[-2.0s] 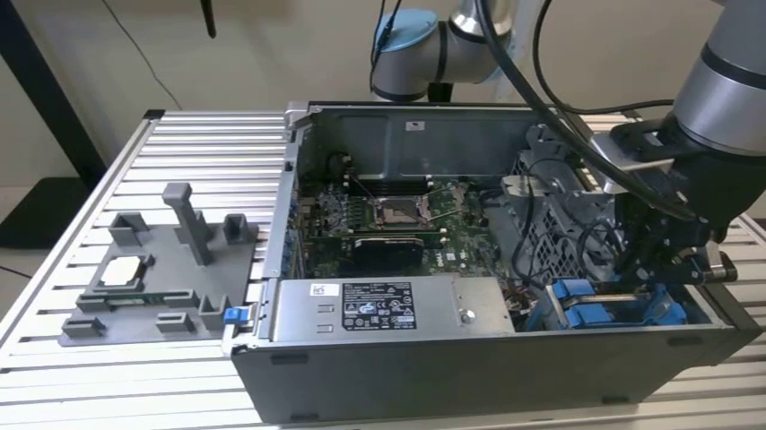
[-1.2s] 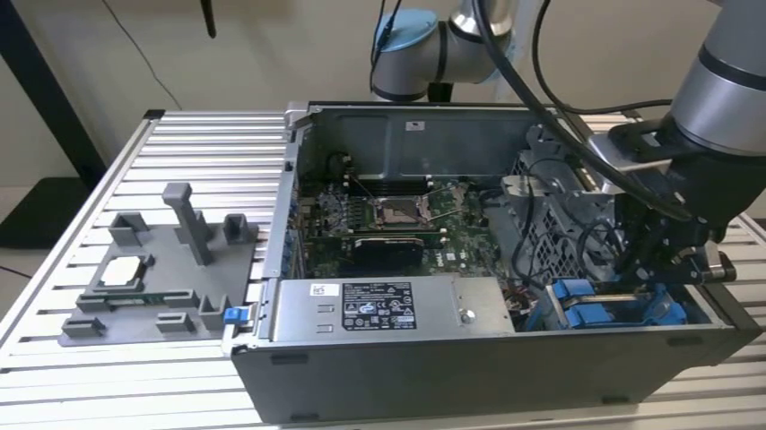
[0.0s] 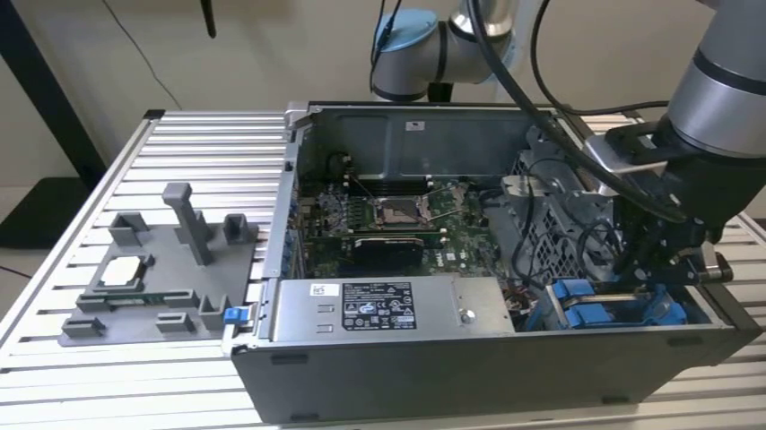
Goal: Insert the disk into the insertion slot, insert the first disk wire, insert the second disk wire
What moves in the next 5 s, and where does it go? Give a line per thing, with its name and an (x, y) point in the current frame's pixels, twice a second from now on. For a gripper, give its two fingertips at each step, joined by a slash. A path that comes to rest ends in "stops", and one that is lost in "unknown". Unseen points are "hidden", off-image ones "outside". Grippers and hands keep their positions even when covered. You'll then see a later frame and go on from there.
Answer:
gripper: (627, 280)/(627, 280) (625, 283)/(625, 283) (614, 234)/(661, 306) (624, 218)/(675, 291) (629, 213)/(682, 285) (641, 210)/(694, 282) (649, 204)/(702, 276) (649, 205)/(701, 277) (649, 205)/(699, 277) (647, 202)/(695, 274) (646, 197)/(691, 269)

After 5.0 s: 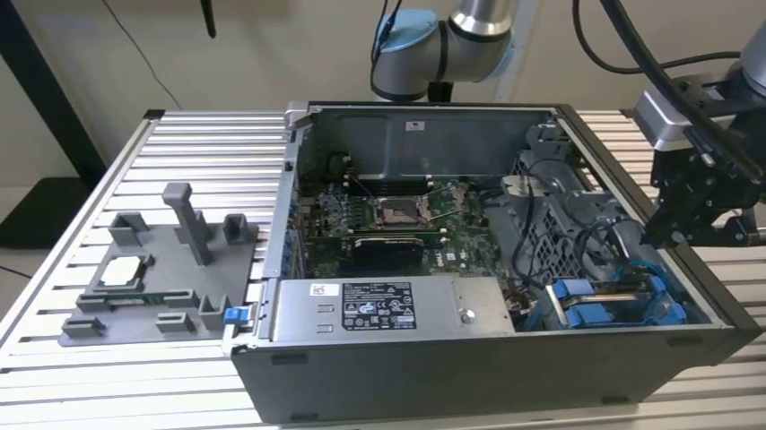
gripper: (646, 197)/(691, 269) (646, 192)/(689, 265) (646, 189)/(688, 263) (644, 191)/(684, 265) (643, 195)/(681, 269) (644, 196)/(679, 271) (646, 200)/(682, 276) (649, 201)/(684, 279) (652, 198)/(684, 277) (653, 196)/(683, 276) (658, 231)/(665, 249)

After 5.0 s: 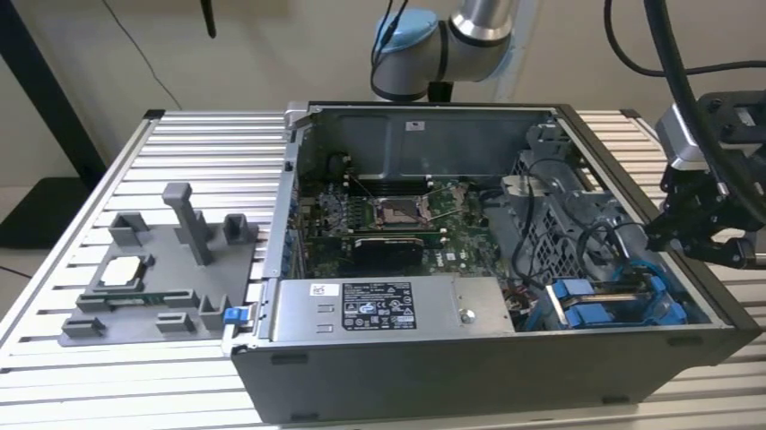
black disk power cable: (602, 239) (602, 238) (603, 236) (603, 235) (600, 235) (597, 234) (594, 234) (589, 234) (587, 233) (587, 233) (588, 239)
gripper: (658, 231)/(665, 249) (660, 241)/(660, 241) (660, 238)/(660, 238) (656, 234)/(656, 234) (643, 233)/(643, 233) (629, 232)/(629, 232) (618, 230)/(618, 230) (610, 229)/(610, 229) (610, 222)/(610, 222) (607, 227)/(607, 227) (613, 245)/(613, 245)

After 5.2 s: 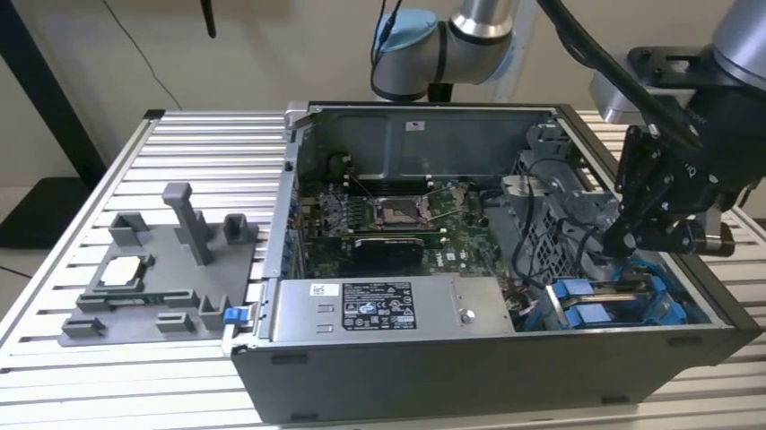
gripper: (615, 248)/(615, 248) (615, 249)/(615, 249) (620, 260)/(620, 260) (618, 267)/(618, 267) (614, 267)/(614, 267) (614, 268)/(614, 268) (614, 271)/(614, 271) stops

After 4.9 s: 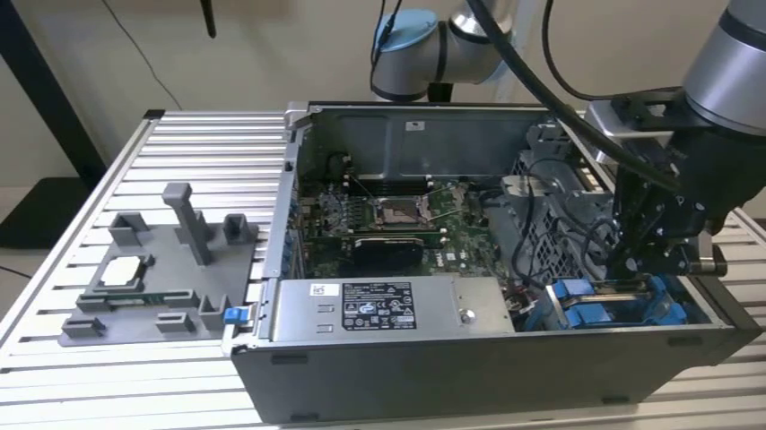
gripper: (619, 272)/(619, 272) (620, 274)/(620, 274) (620, 274)/(620, 274) (619, 274)/(619, 274) (619, 275)/(619, 275) (618, 276)/(618, 276) (616, 280)/(616, 280) (607, 246)/(635, 303) (615, 221)/(655, 295) (625, 205)/(669, 279) (632, 195)/(677, 270)

